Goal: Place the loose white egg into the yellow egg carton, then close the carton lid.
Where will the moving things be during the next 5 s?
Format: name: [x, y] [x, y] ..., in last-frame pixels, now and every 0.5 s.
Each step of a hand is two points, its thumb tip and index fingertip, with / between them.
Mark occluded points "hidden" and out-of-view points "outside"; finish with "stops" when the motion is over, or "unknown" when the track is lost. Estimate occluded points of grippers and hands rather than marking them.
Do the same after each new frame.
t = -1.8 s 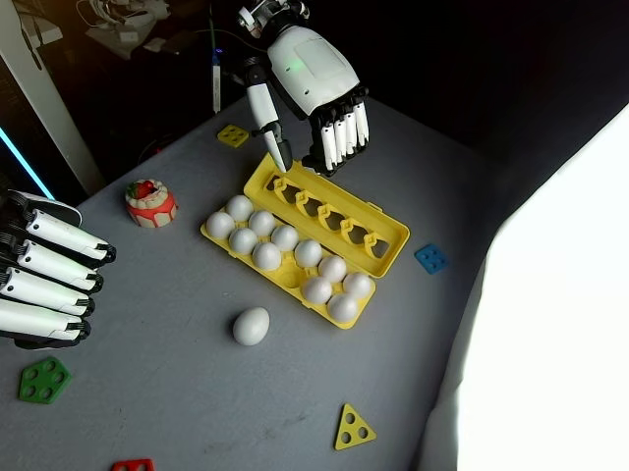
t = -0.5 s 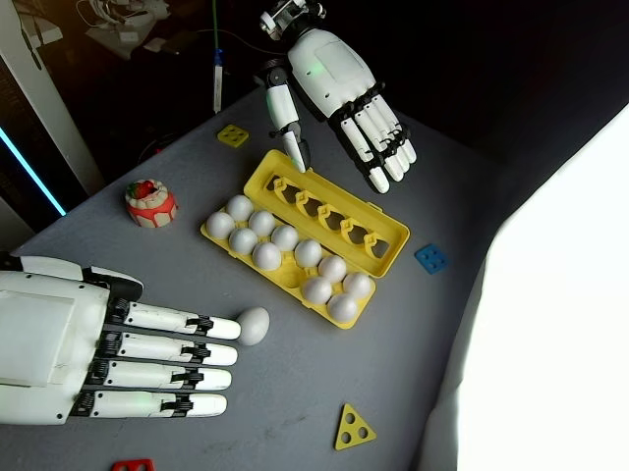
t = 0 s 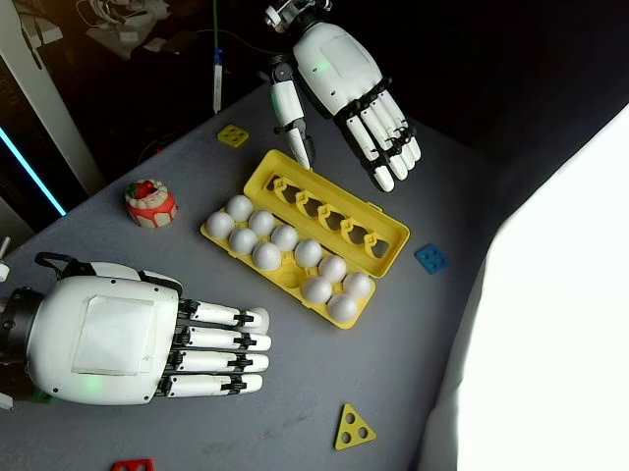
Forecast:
white egg: [251, 326] [251, 326] [251, 326] [251, 326] [251, 326] [251, 326] [251, 326] [248, 324] [256, 310] [273, 281] [283, 264]
left robot hand: [185, 292]/[262, 320] [217, 299]/[285, 330] [231, 306]/[294, 334] [234, 309]/[294, 336] [234, 312]/[292, 338] [235, 314]/[290, 339] [234, 315]/[289, 339] [232, 314]/[286, 339] [237, 300]/[295, 324] [250, 274]/[312, 295] [262, 257]/[322, 278]
right robot hand: [308, 168]/[389, 190] [317, 167]/[393, 192] [331, 164]/[407, 187] [333, 162]/[408, 185] [333, 161]/[406, 185] [333, 160]/[403, 185] [336, 159]/[405, 181] [338, 159]/[408, 180] [334, 159]/[405, 182] [329, 161]/[397, 186] [325, 162]/[392, 188]

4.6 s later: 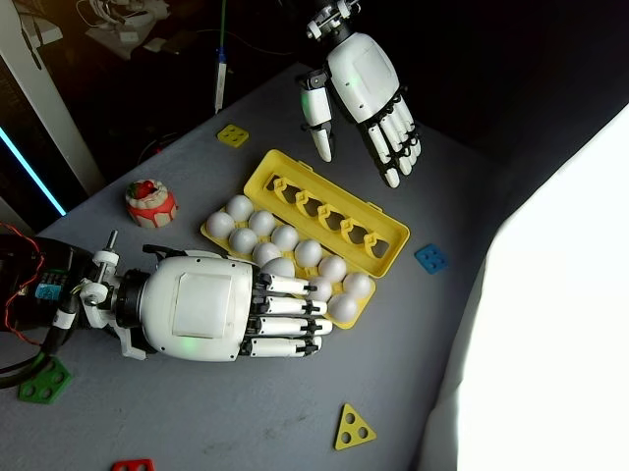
white egg: [276, 275] [285, 261] [293, 248] [300, 238] [302, 240] [305, 241] [300, 253] [295, 264] [291, 273] stops
left robot hand: [253, 268]/[316, 288] [264, 255]/[324, 275] [275, 242]/[332, 262] [285, 232]/[338, 252] [288, 233]/[340, 254] [292, 234]/[342, 257] [286, 236]/[347, 270] [281, 238]/[352, 284] [261, 247]/[340, 303] [185, 278]/[261, 345] [119, 305]/[195, 381]
right robot hand: [328, 161]/[395, 186] [325, 162]/[392, 188] [321, 163]/[388, 190] [319, 164]/[385, 191] [321, 163]/[386, 191] [323, 163]/[387, 191] [320, 164]/[384, 192] [317, 164]/[381, 193] [316, 165]/[379, 194] [325, 166]/[382, 192] [326, 170]/[371, 194]

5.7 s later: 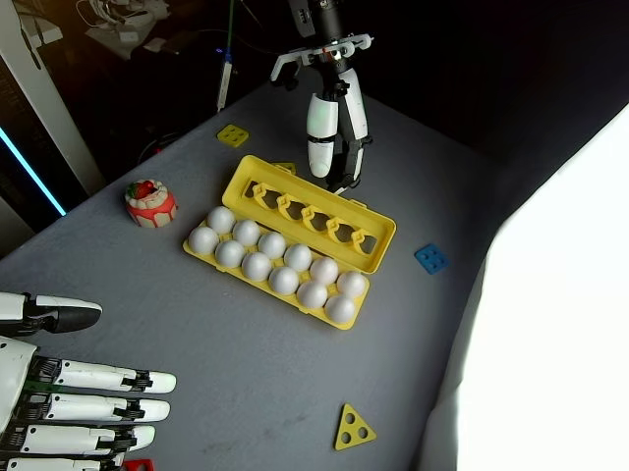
white egg: [283, 281] [283, 281] [282, 282] [281, 284] [281, 284] [281, 284] [279, 287] [275, 291] [273, 294] hidden hidden
yellow egg carton: [292, 242] [292, 242] [290, 244] [289, 245] [289, 245] [289, 245] [287, 249] [284, 255] [281, 262] [277, 268] [274, 274]
left robot hand: [102, 311]/[176, 383] [103, 308]/[177, 379] [105, 306]/[179, 377] [106, 305]/[181, 375] [106, 305]/[182, 374] [106, 304]/[182, 373] [106, 303]/[183, 372] [107, 301]/[184, 370] [108, 300]/[185, 368] stops
right robot hand: [319, 177]/[334, 193] [321, 179]/[338, 195] [319, 183]/[339, 198] [318, 187]/[340, 201] [319, 188]/[340, 201] [313, 192]/[338, 204] [306, 195]/[333, 210] [301, 196]/[327, 218] [280, 198]/[306, 226] [236, 202]/[264, 233] [193, 206]/[221, 240]

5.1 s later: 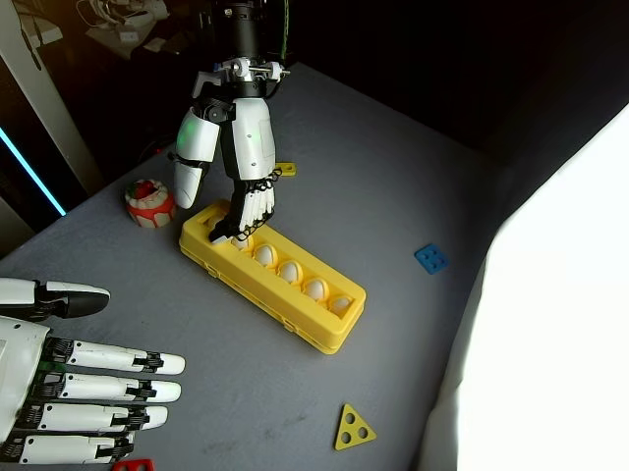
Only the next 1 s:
left robot hand: [110, 296]/[185, 364] [111, 296]/[186, 364] [111, 298]/[164, 361]
right robot hand: [184, 207]/[212, 241] [200, 204]/[233, 241] [219, 191]/[251, 228]

